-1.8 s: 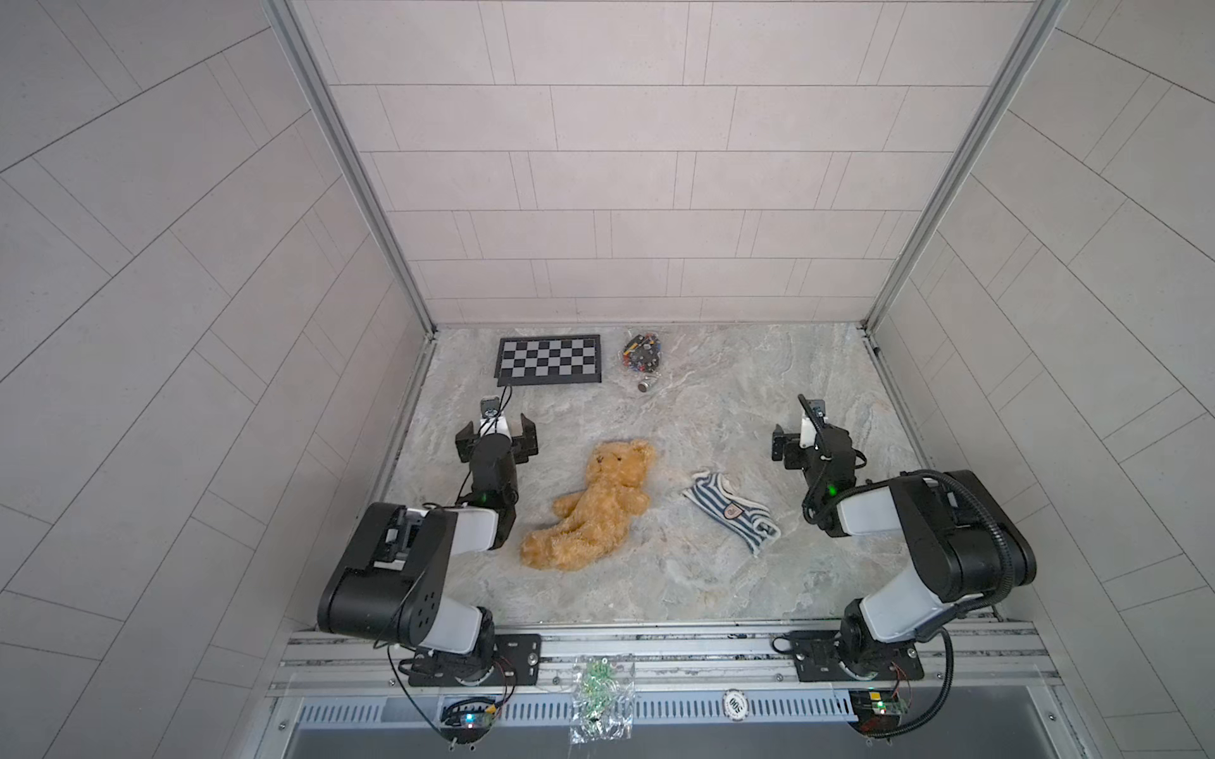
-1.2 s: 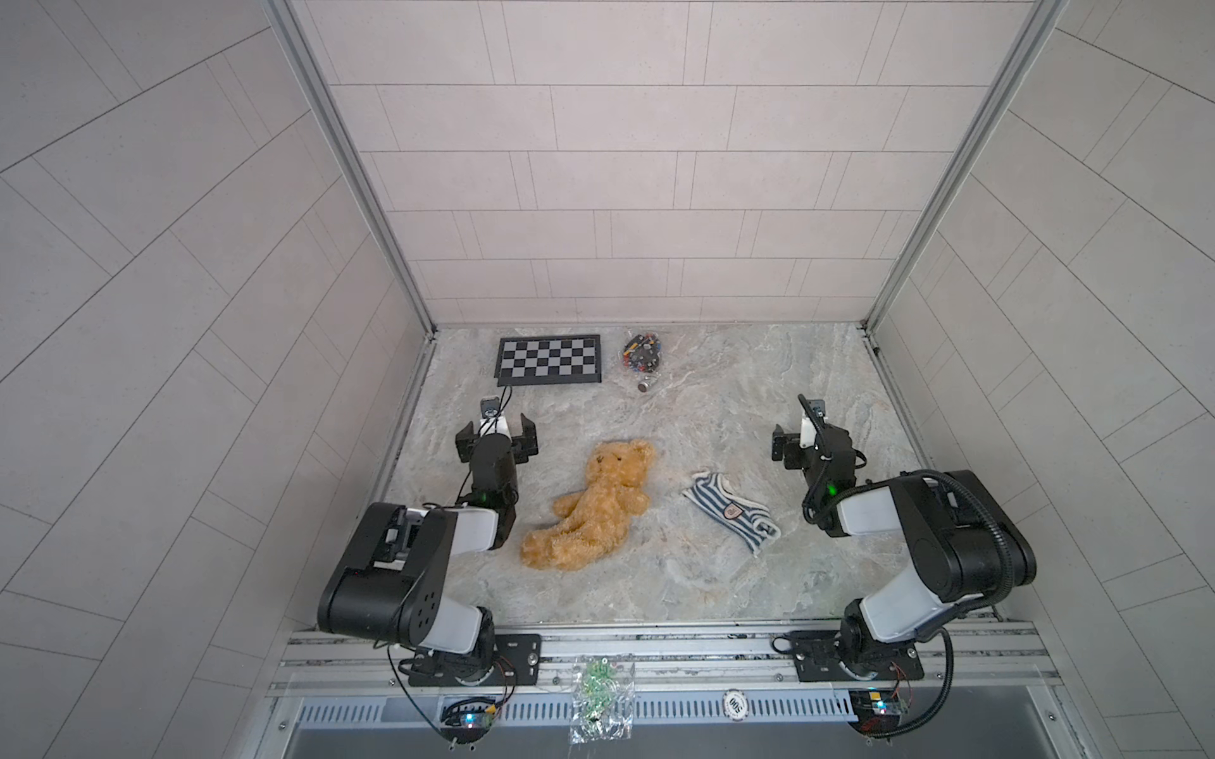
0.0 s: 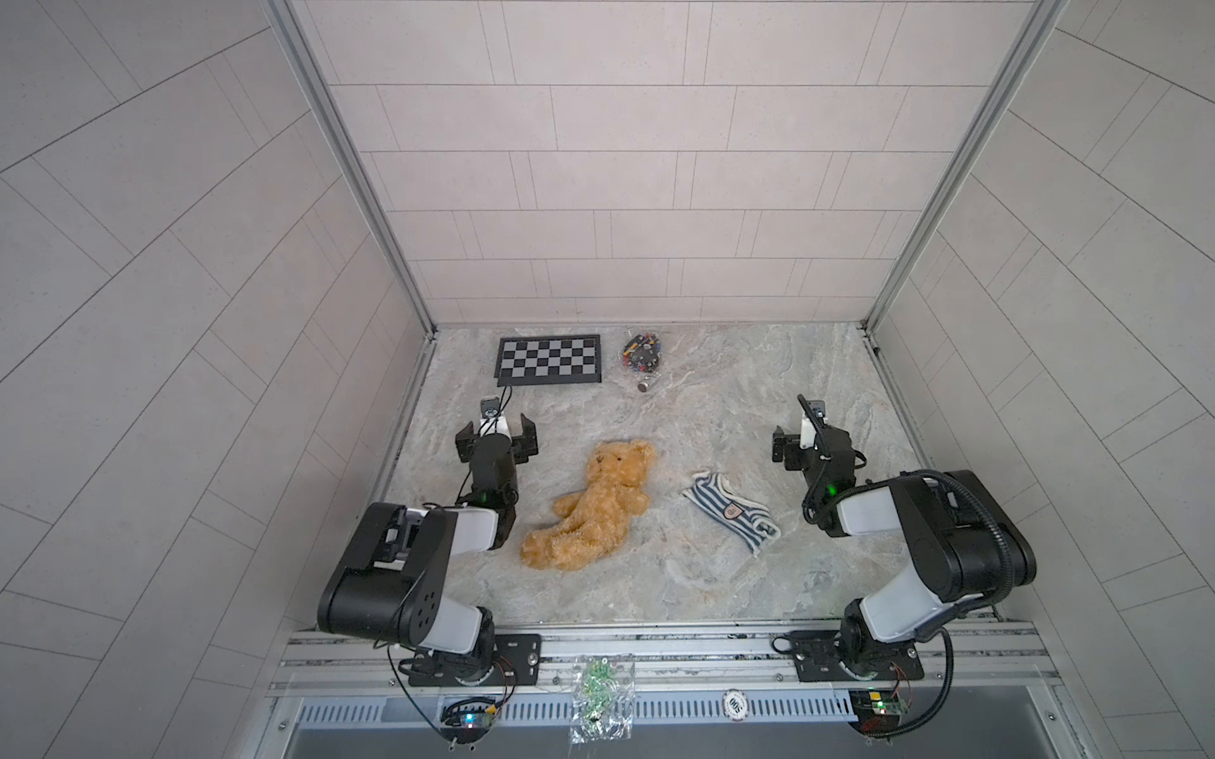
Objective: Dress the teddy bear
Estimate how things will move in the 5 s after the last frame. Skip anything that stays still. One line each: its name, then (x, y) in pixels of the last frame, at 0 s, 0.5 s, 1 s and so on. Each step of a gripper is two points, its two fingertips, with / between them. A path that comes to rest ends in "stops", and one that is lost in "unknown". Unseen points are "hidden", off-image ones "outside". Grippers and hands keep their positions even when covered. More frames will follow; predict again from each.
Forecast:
left gripper: (467, 423)/(524, 414) (467, 423)/(524, 414) (466, 423)/(524, 413) (463, 419)/(523, 407) (485, 422)/(535, 414) (544, 432)/(569, 440) (590, 454)/(597, 474) (606, 482)/(609, 510) (615, 502)/(610, 533) (622, 502)/(612, 534) (627, 497)/(616, 531)
right gripper: (777, 427)/(828, 423) (777, 427)/(828, 423) (779, 424)/(831, 422) (790, 410)/(844, 414) (789, 415)/(833, 417) (767, 446)/(786, 434) (745, 482)/(747, 460) (734, 506)/(733, 483) (729, 512)/(725, 488) (724, 509)/(718, 484) (719, 505)/(713, 479)

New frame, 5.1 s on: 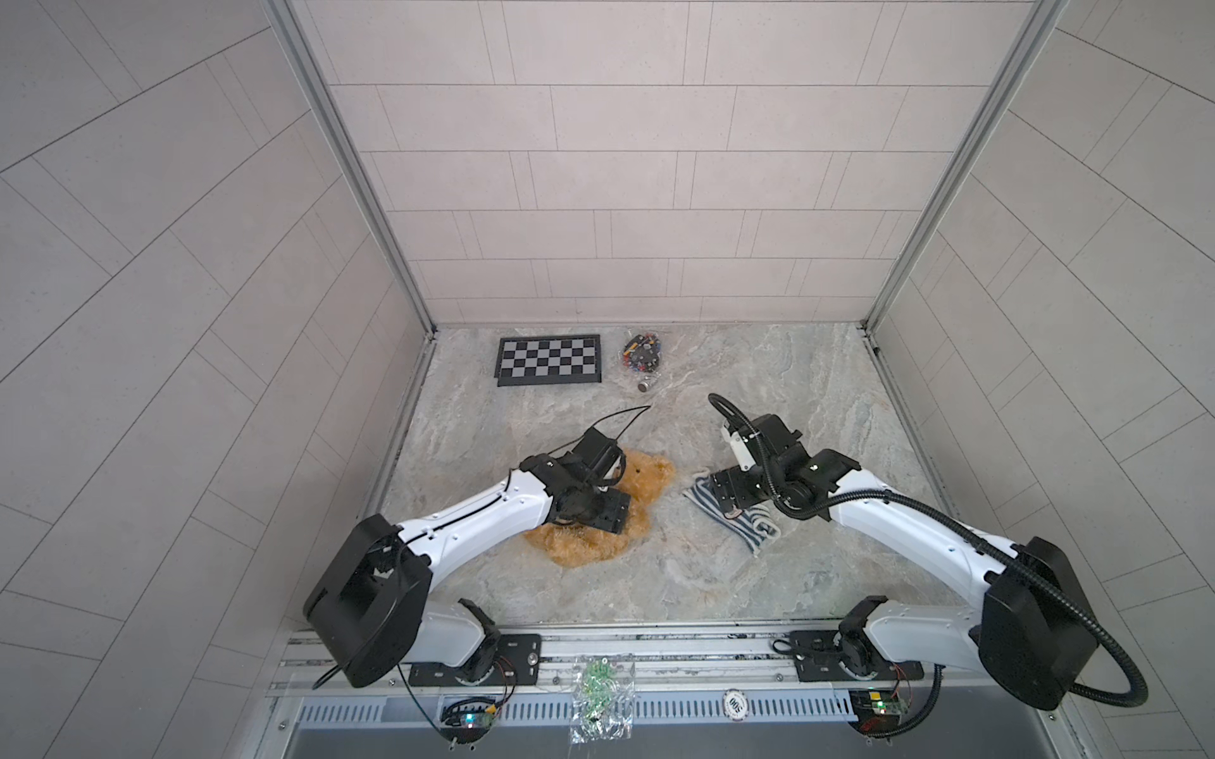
brown teddy bear: (606, 510) (609, 509) (594, 491) (579, 484) (577, 478) (579, 480) (577, 478) (577, 475) (606, 491) (635, 513) (640, 517)
blue and white striped sweater: (731, 510) (731, 510) (731, 510) (731, 510) (731, 510) (731, 511) (731, 512) (731, 509) (728, 496) (723, 487) (716, 484)
left gripper: (628, 497)/(617, 531) (619, 495)/(609, 528) (602, 486)/(594, 518) (585, 480)/(579, 512) (577, 482)/(571, 514) (577, 482)/(571, 516) (577, 482)/(571, 516) (576, 480)/(570, 515) (598, 498)/(592, 531) (619, 526)/(617, 556) (626, 528)/(628, 554)
right gripper: (718, 505)/(712, 478) (712, 514)/(704, 490) (706, 518)/(695, 493) (708, 524)/(697, 497) (710, 522)/(699, 495) (707, 518)/(698, 496) (703, 518)/(695, 502) (706, 510)/(699, 498) (721, 492)/(716, 482) (723, 487)/(718, 477) (714, 481)/(709, 472)

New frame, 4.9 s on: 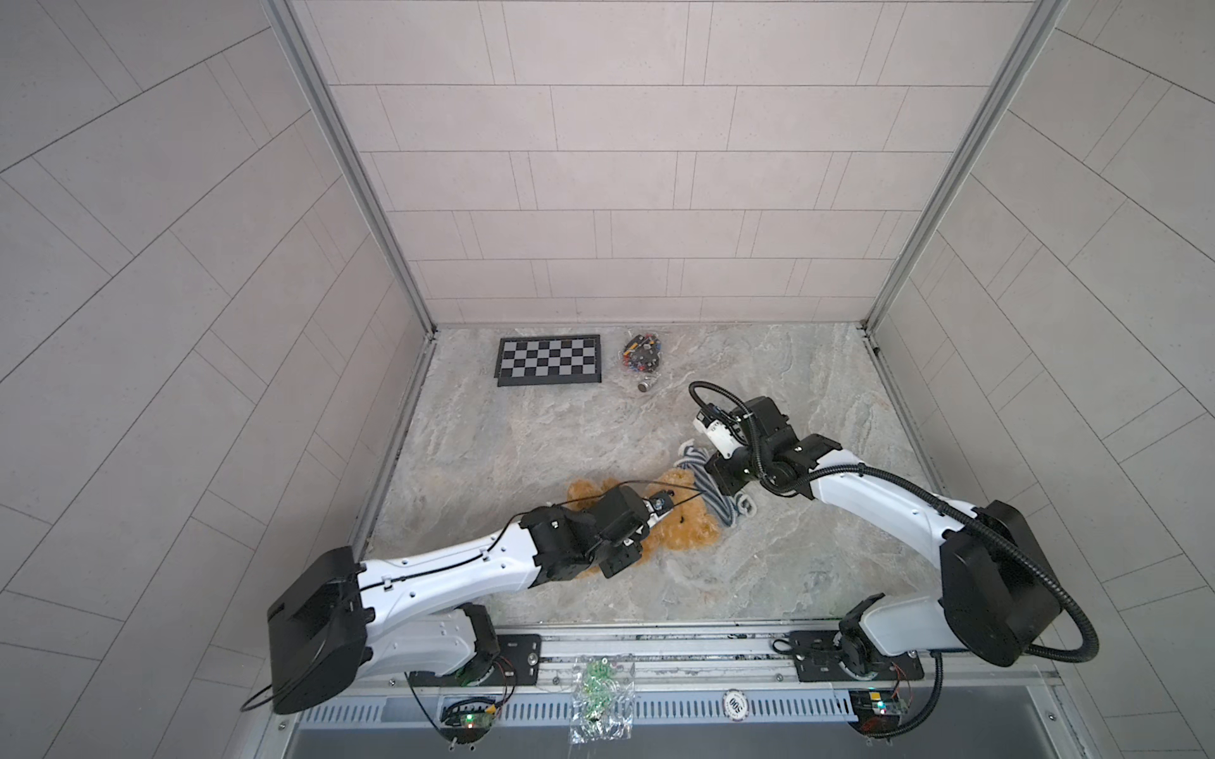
brown teddy bear: (640, 518) (642, 512) (643, 504) (643, 496) stops
left gripper: (625, 529)/(626, 556) (631, 522)/(632, 548) (637, 514)/(640, 539) (643, 509)/(648, 533) stops
right gripper: (716, 482)/(710, 472) (709, 478)/(704, 470) (702, 476)/(698, 469) (693, 472)/(690, 466) (684, 465)/(682, 459) (681, 462)/(680, 457) (712, 455)/(711, 450) (744, 457)/(744, 452) (730, 454)/(730, 449) (715, 451)/(715, 446) (704, 449)/(704, 443)

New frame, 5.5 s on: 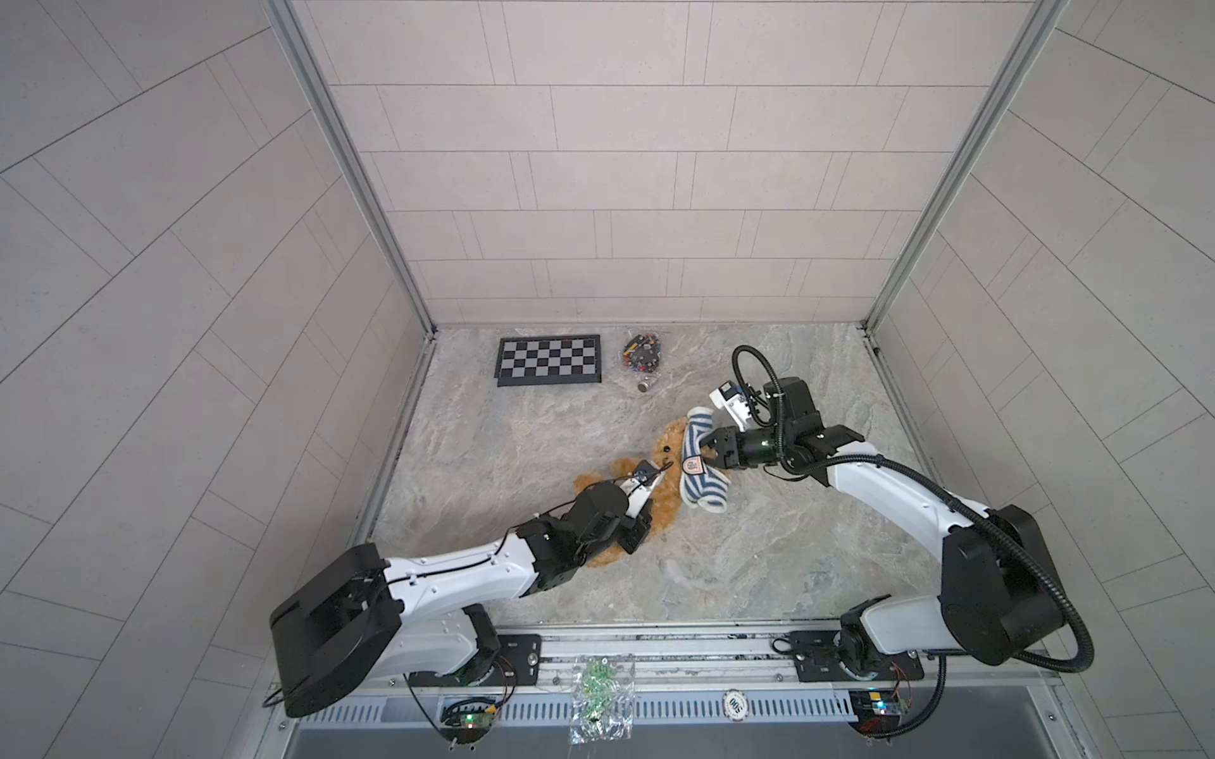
brown teddy bear: (644, 490) (640, 486) (654, 481) (661, 479) (659, 480) (660, 481) (663, 484) (664, 486) (667, 488) (669, 494) (670, 502)
left gripper: (638, 509)/(647, 531) (636, 505)/(645, 528) (644, 454)/(648, 466) (659, 428)/(659, 433) (676, 435)/(676, 440) (670, 432)/(670, 437) (647, 425)/(647, 429) (636, 440)/(636, 444) (647, 435)/(647, 440) (649, 446)/(649, 452) (652, 472)/(652, 479)
right gripper: (699, 448)/(699, 442) (697, 448)/(697, 442) (699, 450)/(699, 444) (698, 452)/(698, 446) (696, 452)/(696, 447) (696, 455)/(697, 449) (695, 459)/(697, 454) (695, 465)/(697, 459) stops

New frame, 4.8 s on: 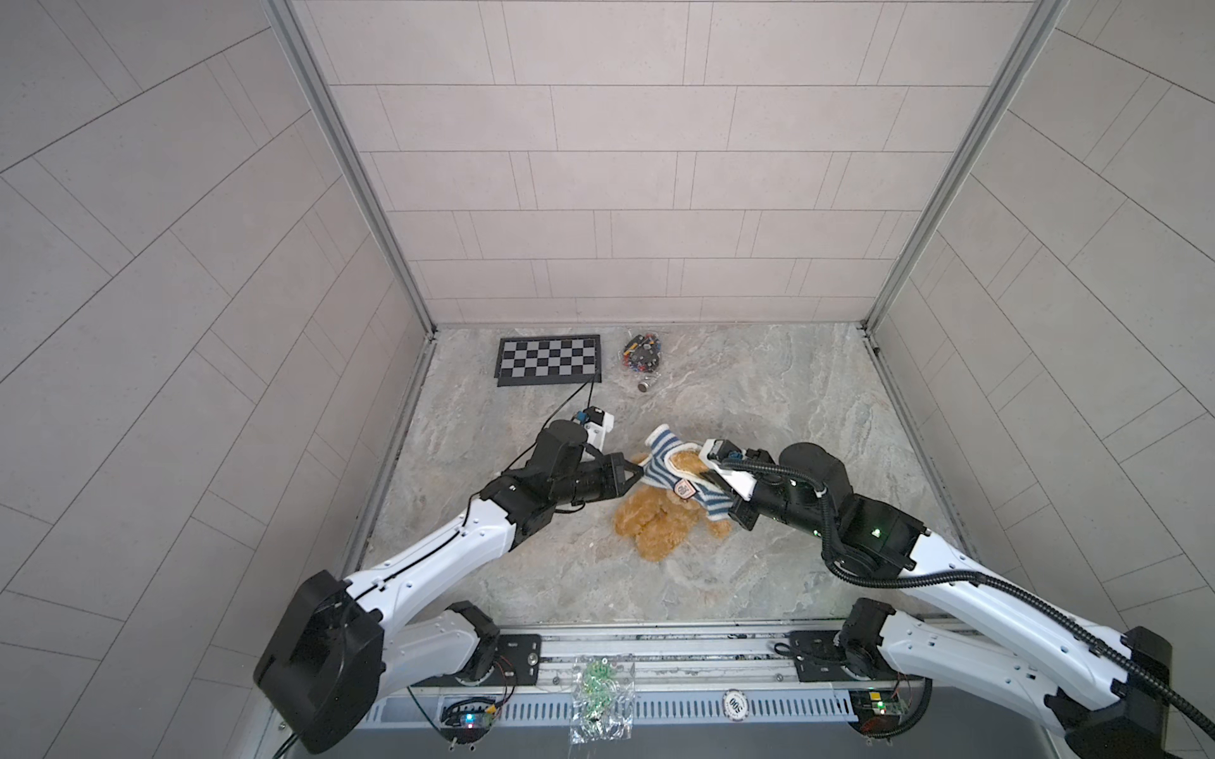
brown teddy bear: (670, 501) (670, 503) (675, 506) (680, 509) (682, 506) (680, 494) (677, 482) (677, 473) (681, 469) stops
blue and white striped sweater: (689, 472) (689, 471) (691, 474) (692, 478) (693, 475) (694, 461) (694, 448) (697, 439) (702, 436) stops
left gripper: (644, 467)/(644, 472) (664, 474)/(664, 482) (664, 479)/(664, 486) (663, 483)/(663, 489) (667, 483)/(667, 489) (678, 477)/(679, 483) (690, 471)/(691, 476) (700, 469)/(702, 475) stops
right gripper: (702, 476)/(704, 471) (697, 469)/(699, 463) (699, 471)/(701, 465) (701, 473)/(703, 467) (703, 470)/(704, 464) (703, 458)/(704, 452) (704, 446)/(704, 440) (706, 437)/(706, 432) (710, 435)/(710, 429) stops

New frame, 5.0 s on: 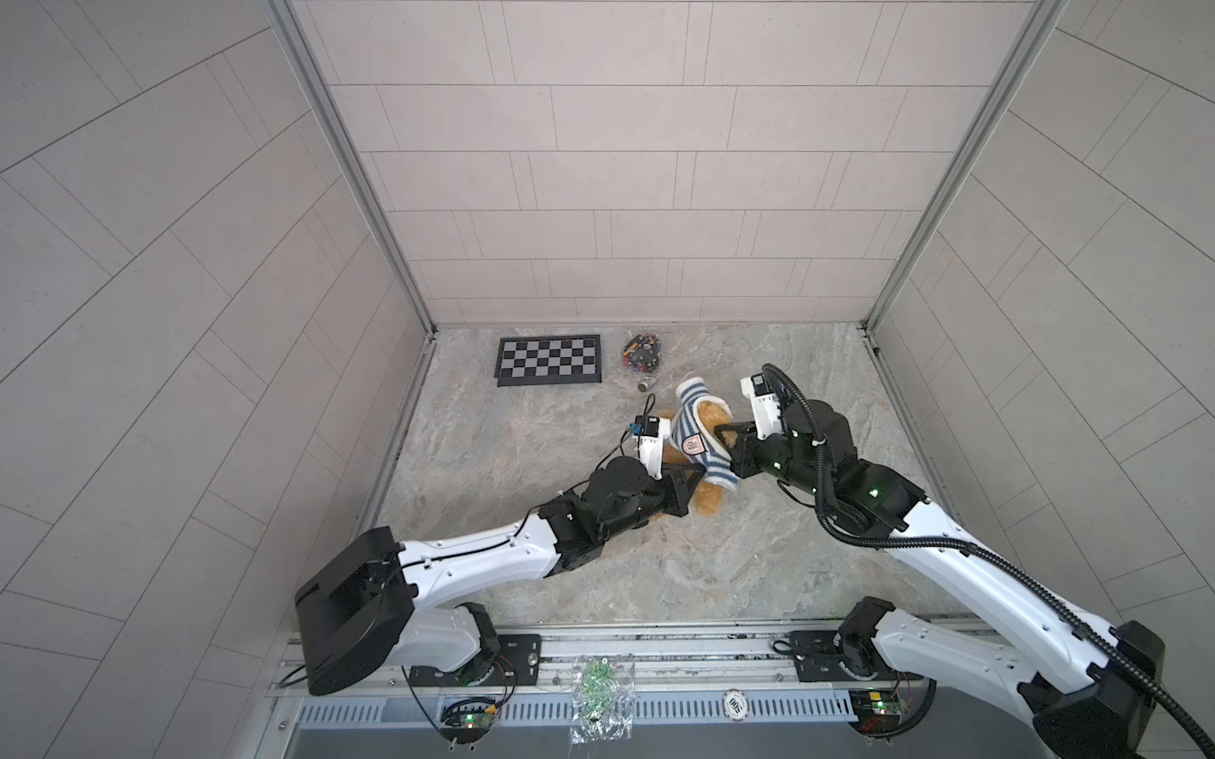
brown teddy bear: (683, 465) (683, 465) (683, 474) (675, 481) (680, 489) (685, 505) (688, 510) stops
blue and white striped sweater: (704, 433) (695, 440) (697, 447) (697, 453) (701, 460) (702, 474) stops
left gripper: (704, 467)/(706, 472) (680, 474)/(680, 480) (672, 459)/(672, 465) (663, 448)/(663, 454) (660, 440)/(660, 446) (640, 440)/(640, 446) (662, 442)/(662, 447) (671, 444)/(671, 449) (658, 432)/(658, 438) (648, 442)/(648, 446) (649, 454)/(649, 457)
right gripper: (716, 431)/(716, 425) (712, 435)/(712, 429) (710, 443)/(710, 438) (708, 449)/(710, 443) (710, 456)/(712, 451) (710, 470)/(712, 464) (712, 476)/(713, 470) (712, 478)/(714, 472) (713, 478)/(715, 472) (716, 474)/(718, 469) (716, 463)/(718, 457)

